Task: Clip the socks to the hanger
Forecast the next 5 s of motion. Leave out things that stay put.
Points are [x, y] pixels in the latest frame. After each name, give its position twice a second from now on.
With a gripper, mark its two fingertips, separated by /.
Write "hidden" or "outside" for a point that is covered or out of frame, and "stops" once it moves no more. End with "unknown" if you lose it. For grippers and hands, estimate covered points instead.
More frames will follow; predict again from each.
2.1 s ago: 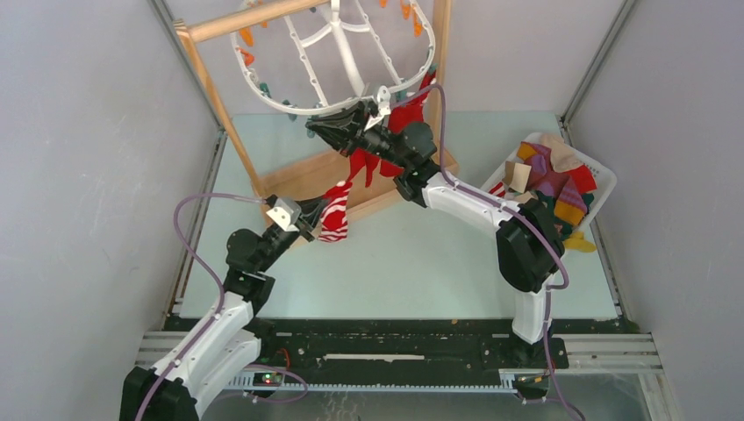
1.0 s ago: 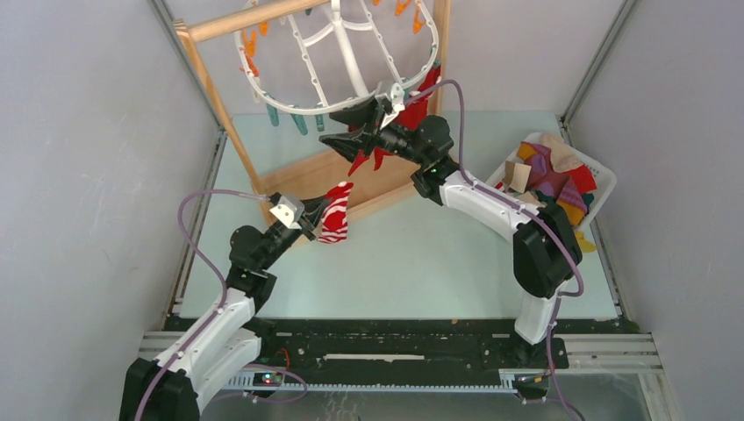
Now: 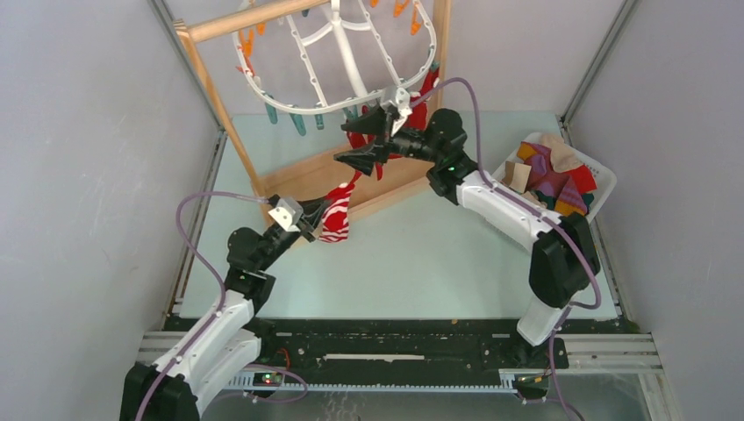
red and white striped sock: [336, 215] [343, 217] [350, 213] [358, 207] [359, 219] [365, 208] stops
robot's left gripper: [331, 196]/[331, 196] [335, 203]/[335, 203] [346, 198]/[346, 198] [346, 191]/[346, 191] [319, 180]/[337, 200] [319, 151]/[337, 171] [320, 128]/[338, 147] [316, 123]/[335, 140] [320, 117]/[335, 130] [321, 113]/[335, 125] [322, 111]/[335, 122]
robot's right gripper: [336, 154]/[343, 126] [370, 215]/[363, 178] [361, 214]/[361, 187] [361, 193]/[362, 186] [362, 197]/[362, 197] [369, 189]/[369, 189] stops

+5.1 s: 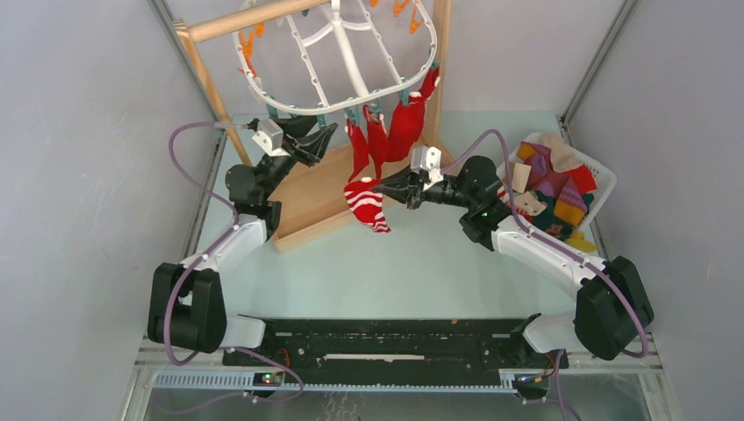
red and white striped sock: [365, 204] [365, 204] [362, 197] [354, 182] [346, 166] stops
robot's right gripper: [371, 183]/[371, 183] [371, 183]/[371, 183] [370, 182]/[370, 182] [354, 152]/[354, 152] [349, 146]/[349, 146] [345, 140]/[345, 140] stops

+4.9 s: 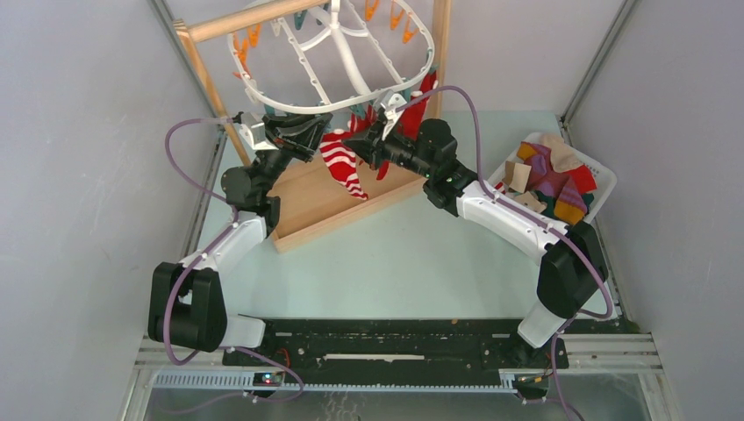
red and white striped sock: [342, 162] [341, 162] [341, 153] [343, 151] [346, 156] [348, 160] [377, 155] [386, 147] [400, 141] [377, 150] [365, 150]
robot's left gripper: [325, 107]/[329, 112] [325, 107]/[329, 112] [325, 108]/[330, 112] [325, 107]/[329, 111] [310, 102]/[332, 120] [297, 136]/[323, 153] [287, 178]/[315, 190] [282, 192]/[308, 198] [293, 184]/[315, 187] [304, 179]/[326, 181] [303, 184]/[321, 188]
robot's right gripper: [343, 140]/[343, 140] [343, 141]/[343, 141] [342, 132]/[342, 132] [341, 129]/[341, 129] [340, 130]/[340, 130] [348, 136]/[348, 136] [386, 131]/[387, 129] [452, 148]/[468, 126] [498, 179]/[516, 166] [487, 189]/[503, 189] [495, 193]/[495, 193]

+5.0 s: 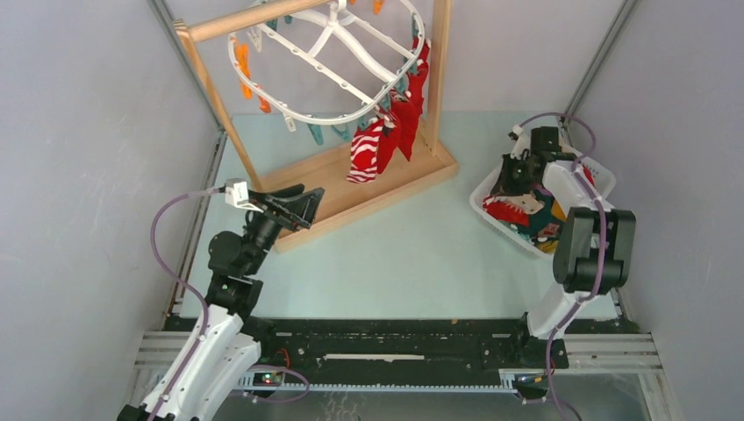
red and white striped sock: [365, 150] [362, 157] [347, 156] [334, 154] stops
red and white striped sock: [495, 197] [532, 171] [499, 184] [454, 218] [433, 236] [431, 232] [430, 232] [431, 236] [427, 237] [406, 234] [386, 232]
robot's left gripper: [303, 184]/[321, 187] [308, 202]/[325, 207] [326, 207]/[341, 221] [375, 220]/[391, 252] [403, 215]/[422, 249] [411, 220]/[425, 251] [416, 226]/[429, 255] [424, 231]/[432, 247] [427, 235]/[427, 235] [388, 223]/[388, 223] [374, 220]/[374, 220]
robot's right gripper: [494, 193]/[494, 193] [540, 163]/[540, 163] [515, 166]/[515, 166] [455, 222]/[455, 222] [441, 232]/[441, 232] [440, 224]/[440, 224] [437, 225]/[437, 225] [435, 231]/[435, 231] [434, 231]/[434, 226] [442, 260]/[436, 223] [424, 267]/[421, 247]

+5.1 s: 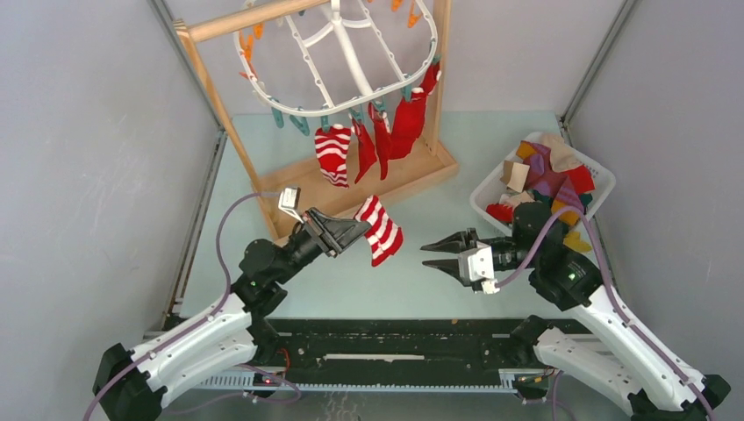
red and white striped sock: [381, 231] [388, 236] [395, 238] [400, 231] [402, 222] [403, 227] [404, 233] [416, 236] [418, 237] [416, 239] [413, 242]
robot's left gripper: [372, 221]/[372, 221] [379, 228]/[379, 228] [391, 228]/[391, 228] [393, 220]/[393, 220] [396, 219]/[396, 219] [402, 219]/[402, 219] [406, 220]/[406, 220] [368, 228]/[381, 230] [372, 236]/[389, 269] [405, 235]/[416, 263] [408, 236]/[414, 249]
robot's right gripper: [422, 262]/[420, 250] [400, 284]/[396, 262] [396, 280]/[396, 254] [396, 268]/[402, 242] [402, 253]/[408, 236] [396, 255]/[408, 235] [406, 235]/[406, 235] [415, 227]/[415, 227] stops

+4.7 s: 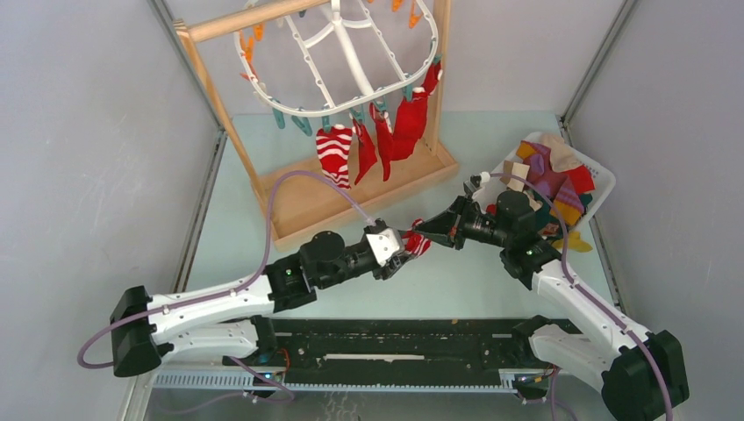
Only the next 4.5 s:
red and white striped sock: [415, 240] [411, 245] [406, 250] [397, 282] [406, 286] [412, 286] [413, 279] [410, 276] [408, 282] [400, 291]
robot's left gripper: [408, 233]/[417, 253] [409, 242]/[409, 242] [392, 255]/[392, 255] [381, 268]/[381, 268] [391, 270]/[391, 270] [392, 270]/[392, 270] [362, 252]/[371, 283] [385, 246]/[393, 269] [393, 265]/[393, 265] [390, 270]/[390, 270]
robot's right gripper: [414, 229]/[414, 229] [414, 229]/[414, 229] [421, 236]/[427, 232] [414, 294]/[408, 255] [399, 284]/[396, 260] [396, 273]/[396, 273] [408, 264]/[408, 264] [406, 260]/[406, 260] [407, 268]/[407, 266] [408, 292]/[404, 269]

